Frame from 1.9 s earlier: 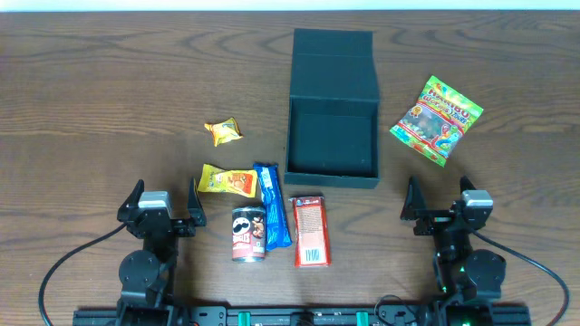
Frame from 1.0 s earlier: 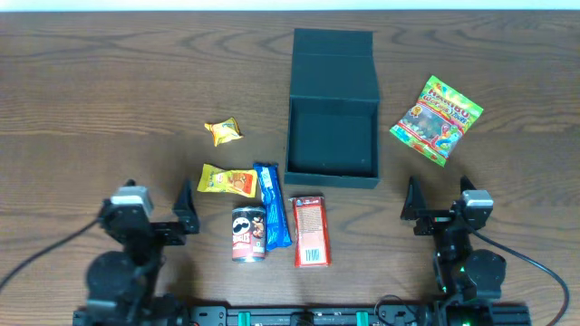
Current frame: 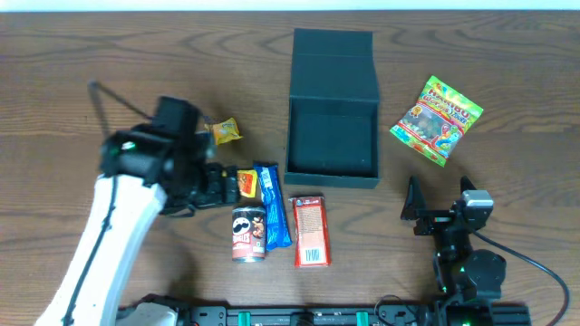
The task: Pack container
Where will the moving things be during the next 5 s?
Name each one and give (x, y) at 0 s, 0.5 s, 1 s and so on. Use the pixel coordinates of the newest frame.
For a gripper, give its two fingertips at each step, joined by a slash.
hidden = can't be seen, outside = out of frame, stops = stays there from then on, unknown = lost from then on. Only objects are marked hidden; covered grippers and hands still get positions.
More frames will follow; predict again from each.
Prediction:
small Pringles can: (248, 234) (248, 234) (249, 234) (249, 235) (271, 198) (292, 161) (310, 139) (321, 137) (332, 134) (330, 141) (336, 139)
robot's left gripper: (191, 201)/(237, 196) (219, 210)/(265, 210) (223, 232)/(265, 226) (234, 230)/(259, 226) (230, 231)/(252, 229) (257, 158)/(283, 157) (304, 116)/(327, 117) (318, 120)/(343, 123) (319, 120)/(345, 123) (313, 132)/(340, 136) (313, 137)/(343, 141)

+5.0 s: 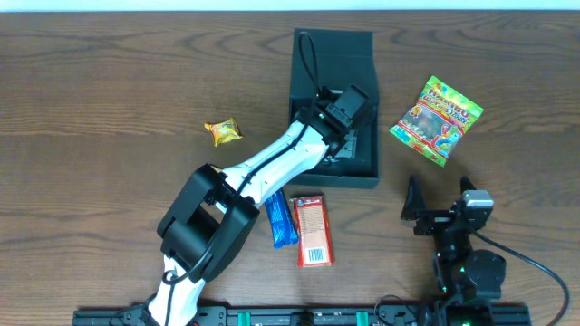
small Pringles can: (336, 139) (345, 137) (356, 138) stops
blue snack bar: (276, 206) (276, 206) (276, 206) (276, 206) (276, 206) (276, 206) (276, 206) (276, 207) (275, 209) (272, 204) (289, 172)
robot's left gripper: (313, 137)/(343, 141) (328, 118)/(329, 118) (336, 123)/(337, 123) (288, 155)/(289, 155) (276, 165)/(277, 165) (245, 206)/(270, 200) (256, 201)/(290, 195) (259, 207)/(291, 201) (269, 206)/(279, 204) (256, 211)/(265, 211) (279, 168)/(288, 169)

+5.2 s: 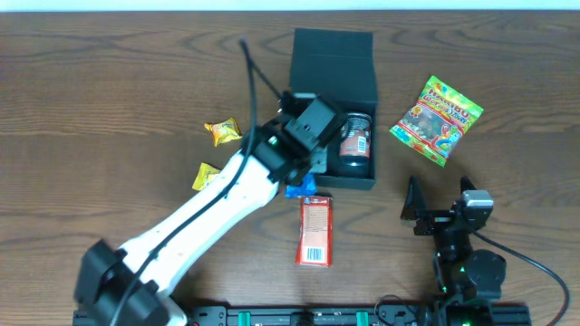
small Pringles can: (355, 139) (355, 139) hidden hidden hidden hidden (349, 133) (345, 133) (341, 134) hidden hidden
blue snack bar: (302, 154) (331, 131) (352, 133) (362, 140) (362, 136) (341, 128) (331, 117) (349, 121) (369, 135) (364, 137) (363, 141)
robot's left gripper: (294, 148)/(303, 149) (334, 121)/(342, 123) (357, 128)/(364, 131) (362, 139)/(369, 141) (362, 134)/(369, 135) (342, 130)/(349, 131) (300, 112)/(307, 112) (361, 123)/(369, 125) (366, 133)/(373, 135) (355, 138)/(361, 140) (354, 144)/(360, 144)

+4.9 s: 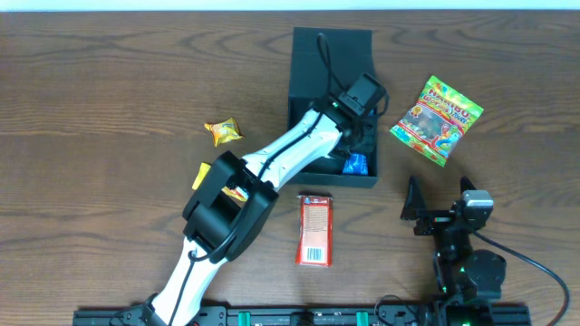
small Pringles can: hidden hidden (328, 147) (329, 149) (329, 149) (329, 149) (328, 149) (327, 149) (326, 149) (324, 160) (325, 164)
blue snack bar: (361, 139) (372, 151) (381, 160) stops
dark box with open lid: (332, 108) (343, 117) (353, 124) stops
robot's left gripper: (357, 142)/(363, 143) (357, 145)/(363, 145) (374, 161)/(395, 163) (348, 140)/(368, 138) (332, 114)/(352, 117) (323, 126)/(340, 133) (327, 114)/(343, 120) (325, 112)/(339, 117) (319, 122)/(334, 126) (316, 138)/(331, 142) (315, 146)/(328, 149)

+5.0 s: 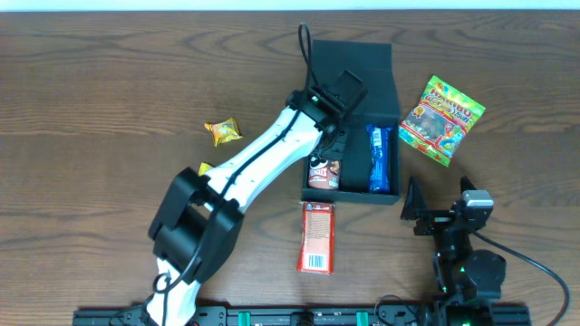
small Pringles can: (325, 164) (325, 164) (329, 165) (333, 165) (338, 166) (343, 167) (337, 164) stops
robot's left gripper: (315, 146)/(328, 149) (314, 153)/(315, 153) (311, 165)/(312, 165) (308, 167)/(314, 169) (299, 163)/(325, 170) (311, 147)/(334, 153) (300, 151)/(322, 158) (294, 213)/(326, 224) (297, 224)/(342, 234) (300, 229)/(342, 238) (298, 234)/(338, 244)

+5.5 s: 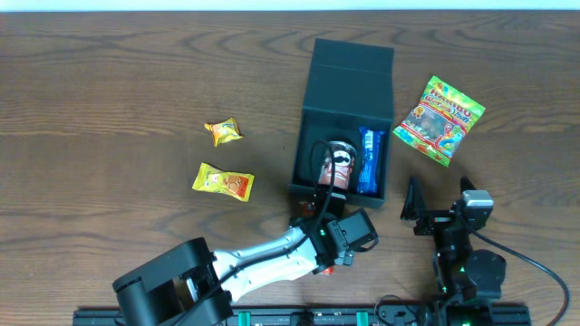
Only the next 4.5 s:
red snack packet: (317, 237) (318, 237) (318, 238) (322, 225) (316, 191) (307, 152) (314, 155) stops
robot's left gripper: (302, 231)/(341, 242) (302, 230)/(337, 240) (306, 231)/(331, 239) (302, 227)/(325, 235) (317, 182)/(342, 194) (299, 135)/(323, 143) (309, 144)/(332, 153) (303, 151)/(330, 161) (318, 137)/(328, 141) (315, 156)/(316, 156)

